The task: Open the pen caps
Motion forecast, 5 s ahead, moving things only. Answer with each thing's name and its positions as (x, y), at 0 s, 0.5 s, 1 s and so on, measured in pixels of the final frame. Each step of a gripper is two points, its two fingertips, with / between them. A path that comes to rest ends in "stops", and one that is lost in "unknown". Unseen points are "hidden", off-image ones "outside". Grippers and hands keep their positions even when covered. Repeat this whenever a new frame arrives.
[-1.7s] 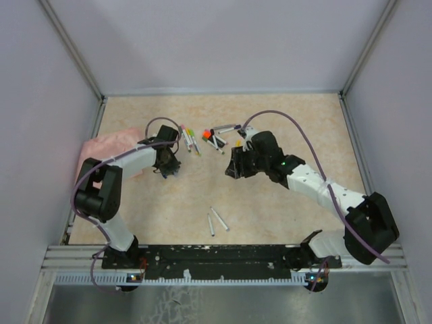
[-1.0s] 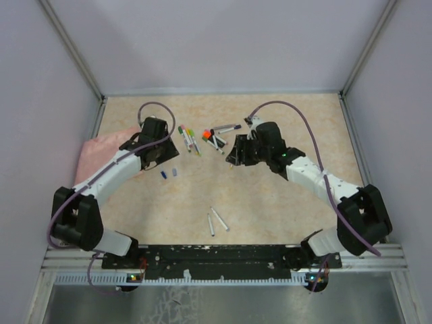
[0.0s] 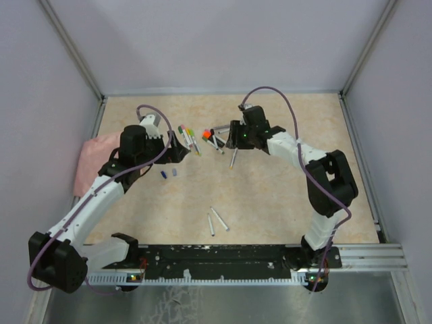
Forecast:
white pen with yellow tip: (235, 155) (237, 156) (238, 156) (239, 157) (238, 158) (237, 159) (223, 148) (211, 155) (204, 157) stops
yellow pen cap: hidden hidden hidden hidden hidden (234, 143) (221, 131) (207, 137) (197, 139) stops
robot's left gripper: (168, 150)/(187, 150) (169, 153)/(188, 153) (169, 154)/(188, 154) (171, 155)/(190, 155) (182, 153)/(197, 155) (195, 151)/(203, 154) (198, 145)/(204, 146) (200, 145)/(206, 145) (201, 144)/(206, 144) (204, 145)/(204, 145) (205, 143)/(205, 143)
robot's right gripper: (227, 145)/(236, 146) (230, 146)/(239, 146) (232, 152)/(239, 152) (235, 157)/(239, 158) (242, 163)/(243, 163) (237, 157)/(237, 157) (222, 147)/(222, 147) (209, 154)/(209, 154) (202, 156)/(203, 156) (201, 160)/(201, 160) (196, 161)/(201, 157)

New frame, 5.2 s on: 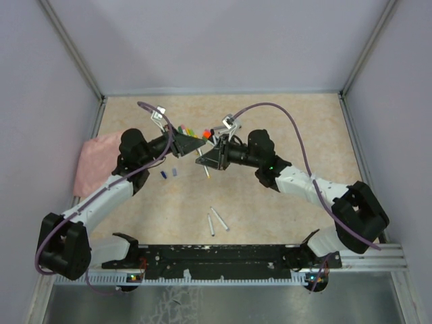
white pen with yellow tip: (202, 158) (202, 164) (203, 170) (213, 176) (226, 187) (229, 191) (231, 194) (233, 198) (234, 208) (231, 211) (230, 212)
yellow pen cap: (195, 139) (182, 121) (170, 102) hidden hidden hidden hidden hidden (184, 169) stops
robot's left gripper: (205, 141)/(205, 141) (193, 111)/(193, 111) (179, 100)/(180, 100) (185, 152)/(185, 152) (191, 167)/(191, 167) (189, 173)/(190, 173) (187, 171)/(188, 170) (184, 171)/(190, 170) (180, 158)/(189, 158) (172, 148)/(190, 147) (174, 149)/(191, 149)
robot's right gripper: (196, 160)/(197, 160) (195, 162)/(196, 162) (197, 172)/(198, 171) (208, 176)/(209, 175) (222, 188)/(223, 188) (226, 192)/(226, 192) (226, 193)/(226, 192) (229, 198)/(230, 198) (232, 211)/(232, 210) (230, 214)/(231, 213) (228, 214)/(232, 212)

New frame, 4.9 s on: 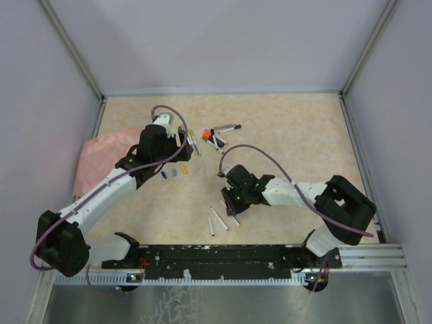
robot's left gripper: (173, 149)/(191, 148) (175, 150)/(193, 150) (173, 150)/(190, 148) (170, 147)/(184, 143) (176, 144)/(183, 142) (177, 140)/(184, 139) (177, 143)/(184, 142) stops
robot's right gripper: (228, 214)/(232, 212) (228, 211)/(233, 208) (222, 189)/(228, 186) (219, 154)/(233, 149) (222, 151)/(234, 149) (221, 152)/(233, 151) stops

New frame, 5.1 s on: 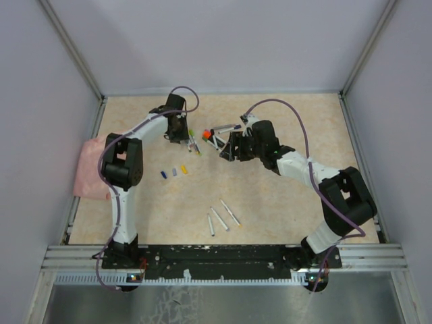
white pen with green tip: (186, 140) (184, 141) (177, 144) (174, 144) (172, 143) (172, 134) (193, 143) (209, 145) (212, 146) stops
green pen cap: hidden hidden hidden hidden hidden (173, 120) (196, 127) (212, 128) (215, 128) stops
robot's left gripper: (180, 142)/(187, 141) (180, 144)/(184, 143) (174, 148)/(176, 147) (169, 149)/(174, 149) (171, 148)/(171, 148) (172, 139)/(172, 139) (193, 148)/(193, 148) (208, 152)/(208, 152) (212, 153)/(212, 153) stops
robot's right gripper: (221, 154)/(232, 153) (221, 154)/(232, 153) (221, 156)/(233, 155) (222, 157)/(234, 156) (223, 158)/(234, 157) (218, 152)/(227, 151) (214, 144)/(220, 144) (209, 148)/(215, 148) (209, 145)/(215, 145) (208, 142)/(211, 143) (208, 144)/(208, 144)

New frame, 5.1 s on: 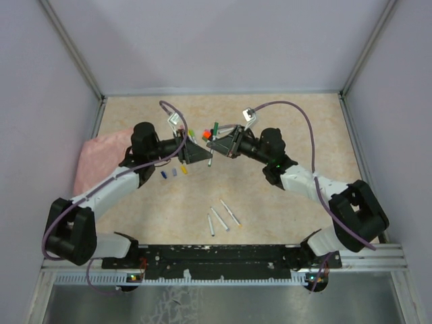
green pen cap: (215, 128) (217, 127) (216, 130) (212, 134) (211, 134) (211, 134) (211, 135) (211, 135) (210, 134) (207, 132) (204, 131)
robot's left gripper: (210, 153)/(212, 155) (196, 138)/(204, 144) (198, 125)/(204, 128) (207, 125)/(213, 126) (210, 130)/(215, 131) (210, 131)/(216, 131) (212, 133)/(217, 133) (216, 133)/(216, 133) (215, 132)/(215, 132) (212, 129)/(212, 129) (209, 127)/(210, 127)
robot's right gripper: (208, 144)/(208, 144) (209, 143)/(209, 143) (209, 146)/(209, 146) (206, 150)/(206, 150) (204, 150)/(205, 150) (204, 150)/(205, 150) (204, 151)/(204, 151) (204, 151)/(205, 151) (203, 151)/(204, 151) (200, 152)/(202, 151) (199, 154)/(199, 154)

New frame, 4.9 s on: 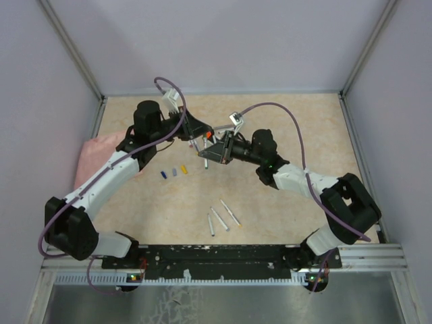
white pen with green tip: (205, 148) (205, 151) (205, 152) (206, 153) (207, 157) (218, 168) (232, 183) (237, 192) (236, 200) (234, 206) (232, 207)
green pen cap: (205, 131) (204, 133) (204, 135) (199, 124) (186, 95) (183, 122) (188, 161) (191, 168) stops
robot's left gripper: (209, 127)/(210, 127) (206, 128)/(210, 128) (206, 132)/(209, 132) (208, 133)/(209, 133) (186, 79)/(187, 79) (183, 116)/(184, 116) (191, 167)/(192, 166) (191, 169)/(193, 169) (190, 168)/(195, 167) (185, 148)/(194, 147) (175, 135)/(187, 135)
robot's right gripper: (199, 154)/(199, 154) (198, 155)/(198, 155) (199, 157)/(199, 157) (199, 157)/(199, 157) (197, 161)/(198, 161) (213, 171)/(214, 170) (230, 188)/(231, 188) (234, 195)/(235, 194) (236, 205)/(237, 205) (235, 209)/(237, 208) (233, 209)/(238, 207)

